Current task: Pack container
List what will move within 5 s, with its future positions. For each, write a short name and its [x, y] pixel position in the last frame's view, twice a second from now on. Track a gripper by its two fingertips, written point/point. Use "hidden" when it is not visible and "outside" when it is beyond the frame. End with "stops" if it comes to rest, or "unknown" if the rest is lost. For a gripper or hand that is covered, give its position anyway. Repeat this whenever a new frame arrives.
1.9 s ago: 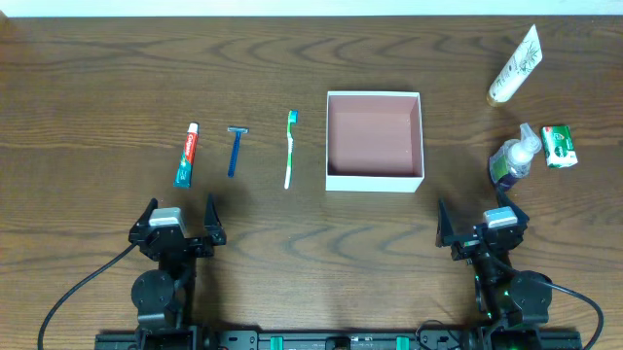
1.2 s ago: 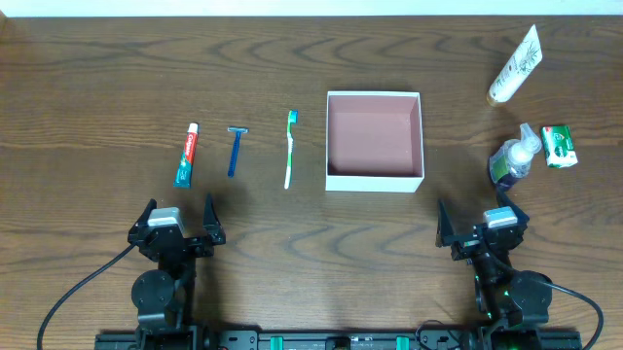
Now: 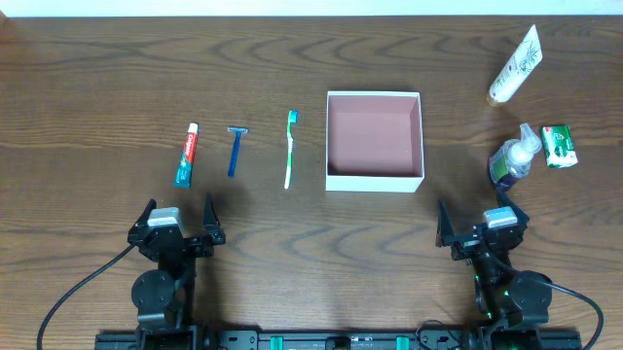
robot's left gripper: [155, 201]/[206, 196] [155, 201]/[206, 196] [155, 201]/[206, 196] [157, 200]/[208, 195] [180, 187]/[230, 196] [212, 124]/[255, 141] [208, 154]/[257, 160] [238, 136]/[285, 145] [253, 133]/[296, 137] [270, 137]/[312, 142] [264, 135]/[306, 140]

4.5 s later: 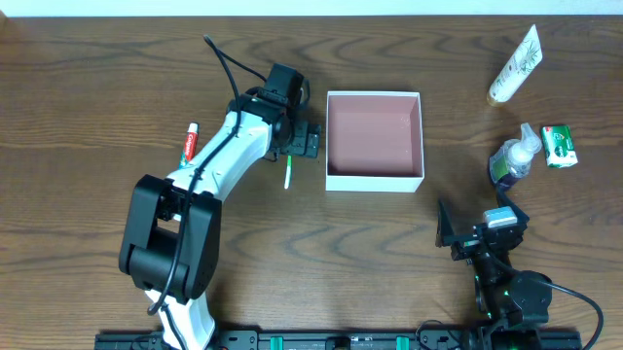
green and white toothbrush: [290, 149] [290, 149] [290, 149] [290, 149] [290, 149] [290, 149] [290, 149] [290, 149] [289, 149] [286, 149] [307, 119]
robot's left gripper: [270, 137]/[312, 142] [264, 135]/[306, 140] [264, 147]/[305, 152] [263, 148]/[304, 150] [261, 148]/[302, 150] [262, 149]/[302, 151] [264, 153]/[305, 155] [265, 151]/[306, 153] [272, 151]/[299, 153] [285, 152]/[286, 152] [286, 117]/[287, 117]

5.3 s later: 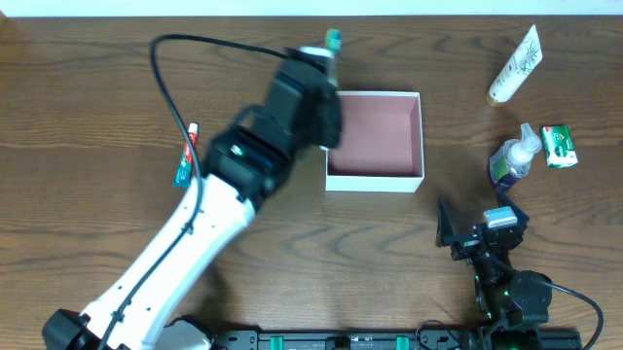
green and white toothbrush: [329, 89] [372, 120] [361, 121] [347, 109] [344, 115] hidden hidden hidden hidden hidden [338, 143]
robot's left gripper: [326, 100]/[327, 100] [371, 128]/[372, 128] [362, 128]/[363, 129] [346, 111]/[347, 111] [347, 126]/[348, 126] [351, 135]/[352, 135] [350, 143]/[351, 144] [348, 146]/[352, 147] [348, 146]/[352, 147] [357, 125]/[363, 126] [243, 104]/[266, 105]

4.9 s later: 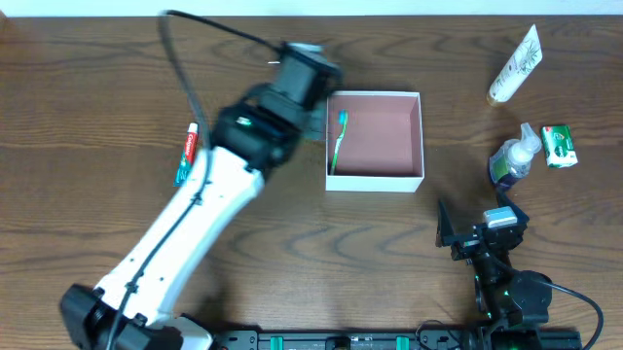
robot's left gripper: [277, 101]/[297, 103] [198, 122]/[224, 121] [214, 140]/[237, 141] [220, 150]/[242, 150] [223, 149]/[245, 150] [224, 152]/[246, 152] [224, 154]/[246, 154] [225, 158]/[246, 158] [225, 157]/[247, 157] [226, 158]/[247, 159] [232, 158]/[241, 159]

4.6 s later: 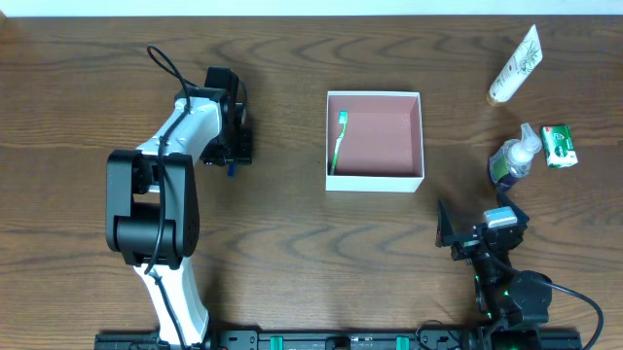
blue razor: [235, 150] [236, 150] [240, 141] [275, 104] hidden hidden hidden hidden [349, 142] [349, 143] hidden
robot's left gripper: [226, 158]/[247, 159] [233, 158]/[240, 158] [235, 157]/[237, 157] [271, 111]/[273, 111] [348, 106]/[349, 106] [349, 121]/[351, 121] [344, 138]/[345, 138] [346, 141]/[348, 141] stops

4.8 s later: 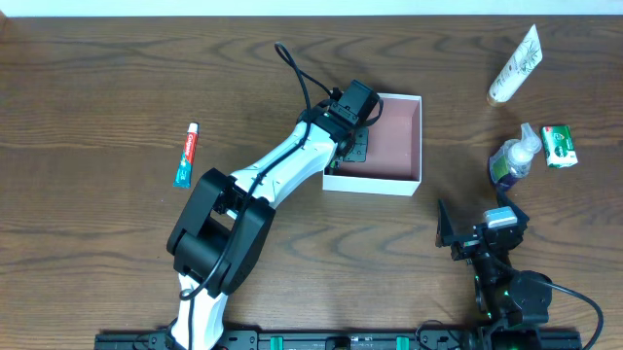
robot's left gripper: [345, 144]/[350, 145] [347, 140]/[356, 142] [337, 105]/[351, 106] [316, 121]/[331, 123] [318, 131]/[332, 133] [321, 134]/[331, 136] [326, 138]/[326, 138] stops

